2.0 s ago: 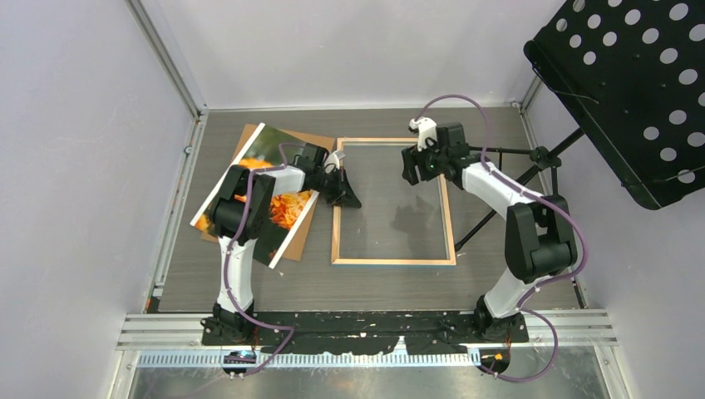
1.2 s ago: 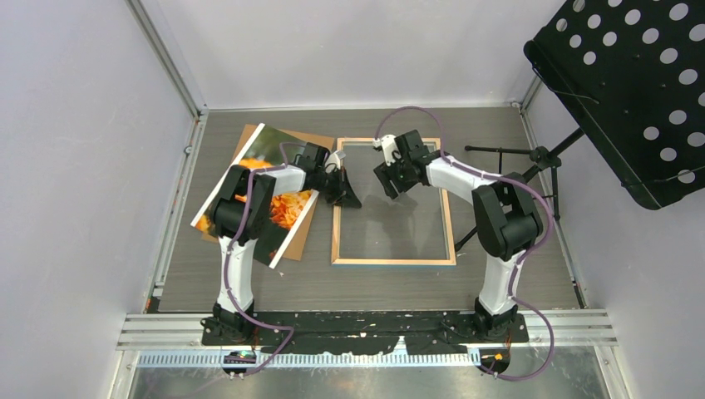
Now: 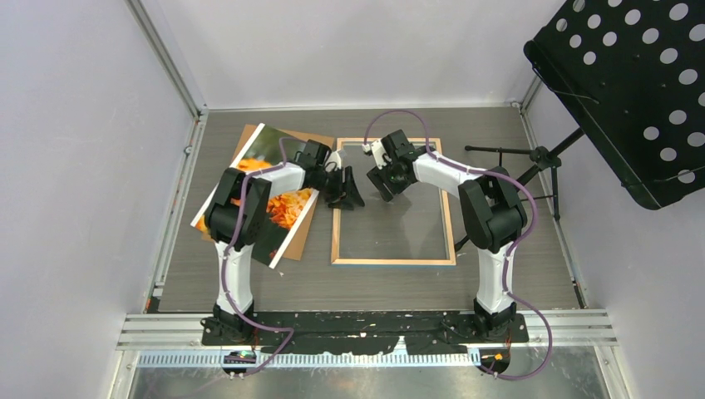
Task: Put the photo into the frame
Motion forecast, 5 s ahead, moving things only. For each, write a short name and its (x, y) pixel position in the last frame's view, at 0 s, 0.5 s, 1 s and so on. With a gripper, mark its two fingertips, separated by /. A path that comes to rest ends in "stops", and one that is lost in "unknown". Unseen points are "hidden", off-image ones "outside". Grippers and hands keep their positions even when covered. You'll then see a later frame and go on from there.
robot's left gripper: (353, 209)/(363, 204) (343, 211)/(360, 207) (335, 211)/(357, 208) (330, 210)/(354, 207) (324, 201)/(349, 203) (300, 182)/(327, 190) (275, 182)/(305, 193) (266, 188)/(296, 197) (263, 191)/(293, 198) (262, 192)/(291, 199) (257, 198)/(286, 203)
robot's right gripper: (384, 198)/(399, 186) (384, 198)/(399, 186) (385, 199)/(399, 187) (385, 199)/(399, 187) (385, 200)/(399, 188) (387, 180)/(404, 166) (411, 176)/(438, 163) (429, 182)/(449, 177) (431, 197)/(442, 195) (435, 197)/(440, 196) (431, 196)/(447, 193)

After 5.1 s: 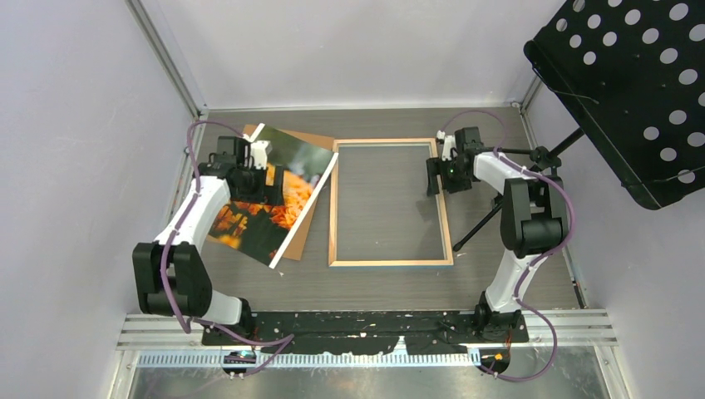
orange flower photo with white back: (266, 193) (266, 193) (266, 193) (266, 193) (266, 193) (266, 193) (268, 193) (278, 190) (285, 184) stops
robot's left gripper: (254, 200)/(283, 203) (245, 200)/(273, 200) (244, 201)/(272, 201) (244, 201)/(273, 201) (245, 201)/(273, 201) (245, 201)/(272, 201) (245, 201)/(272, 200) (257, 192)/(285, 195) (298, 176)/(328, 190) (306, 181)/(335, 197) (309, 183)/(335, 200)
robot's right gripper: (428, 194)/(448, 191) (364, 162)/(384, 153) (333, 159)/(350, 159) (326, 153)/(338, 154) (326, 158)/(335, 159) (326, 160)/(330, 160) (330, 161)/(330, 161) (337, 150)/(337, 150) (340, 141)/(340, 141) (344, 144)/(344, 144) (347, 145)/(347, 145)

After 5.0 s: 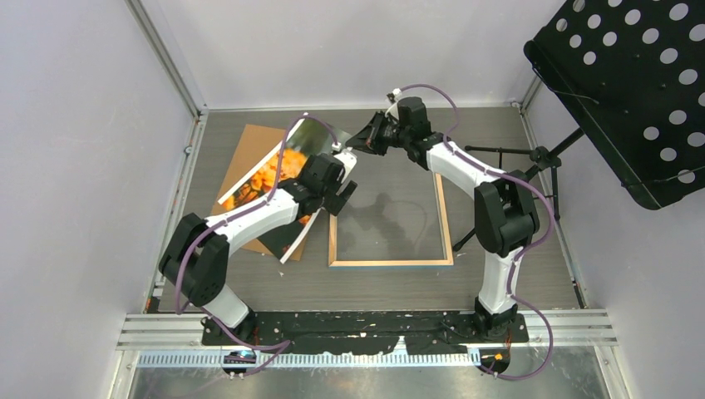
orange flower photo with white back: (285, 185) (288, 185) (289, 183) (293, 180) (298, 178) (314, 174) (339, 175) (335, 204) (343, 219) (345, 223) (348, 215)
robot's left gripper: (309, 183)/(335, 200) (312, 181)/(331, 196) (321, 187)/(327, 192) (322, 189)/(322, 189) (324, 178)/(324, 178) (326, 154)/(327, 155) (347, 141)/(348, 142) (341, 154)/(342, 154) (319, 176)/(319, 176) (313, 188)/(313, 188) (314, 180)/(314, 180)
robot's right gripper: (347, 145)/(347, 145) (349, 146)/(349, 146) (351, 145)/(352, 145) (350, 140)/(356, 145) (358, 124)/(374, 134) (403, 97)/(421, 103) (412, 110)/(431, 114) (419, 111)/(439, 113) (418, 117)/(438, 119) stops

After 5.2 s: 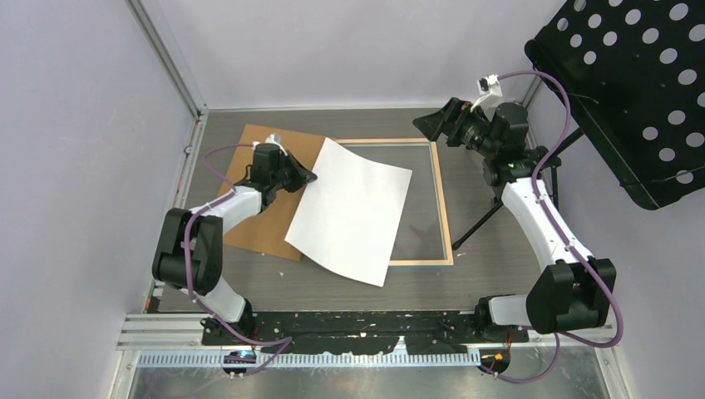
orange flower photo with white back: (349, 212) (351, 200) (358, 200) (370, 200) (375, 198) (383, 199) stops
robot's left gripper: (314, 176)/(315, 176) (315, 164)/(315, 164) (319, 172)/(319, 171) (330, 175)/(331, 174) (334, 171)/(334, 171) (343, 174)/(343, 174) (341, 180)/(341, 180) (339, 185)/(339, 185) (341, 179)/(341, 179) (342, 177)/(343, 176) (341, 183)/(341, 182)
robot's right gripper: (416, 121)/(436, 123) (415, 121)/(435, 123) (413, 123)/(433, 125) (413, 126)/(432, 129) (412, 126)/(431, 129) (411, 128)/(430, 131) (410, 128)/(429, 131) (410, 129)/(429, 132) (409, 130)/(429, 132) (410, 131)/(429, 133) (404, 138)/(425, 137)

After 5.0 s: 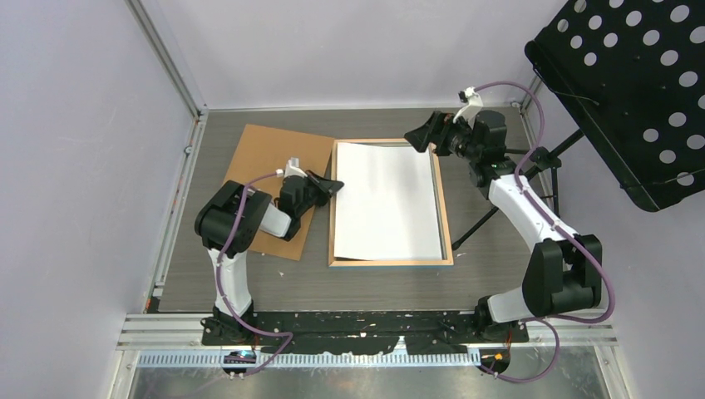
robot's left gripper: (341, 182)/(341, 182) (344, 184)/(344, 184) (344, 184)/(345, 184) (344, 185)/(345, 184) (341, 186)/(347, 180) (335, 186)/(348, 177) (324, 180)/(344, 173) (300, 167)/(325, 169) (285, 168)/(313, 177) (277, 171)/(306, 181) (271, 171)/(301, 181)
robot's right gripper: (406, 136)/(426, 136) (398, 170)/(419, 163) (396, 198)/(416, 186) (397, 200)/(417, 187) (397, 199)/(416, 187) (397, 198)/(416, 186) (394, 200)/(412, 187) (387, 204)/(405, 189) (382, 205)/(399, 191) stops

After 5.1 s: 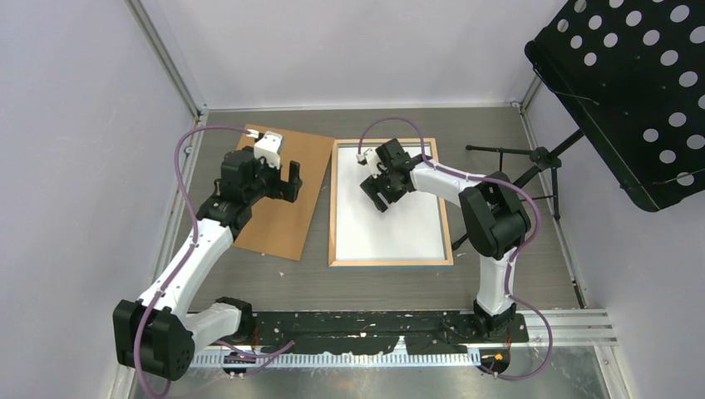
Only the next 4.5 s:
robot's left gripper: (270, 171)/(300, 181) (256, 174)/(288, 182) (234, 185)/(265, 186) (216, 193)/(244, 188) (215, 194)/(241, 187) (217, 190)/(241, 184) (222, 189)/(244, 183) (220, 186)/(241, 182) (217, 189)/(238, 185) (219, 199)/(240, 194)
robot's right gripper: (378, 208)/(395, 193) (377, 199)/(396, 182) (348, 178)/(369, 160) (315, 184)/(335, 174) (308, 195)/(327, 189) (306, 199)/(324, 195) (304, 202)/(322, 198) stops

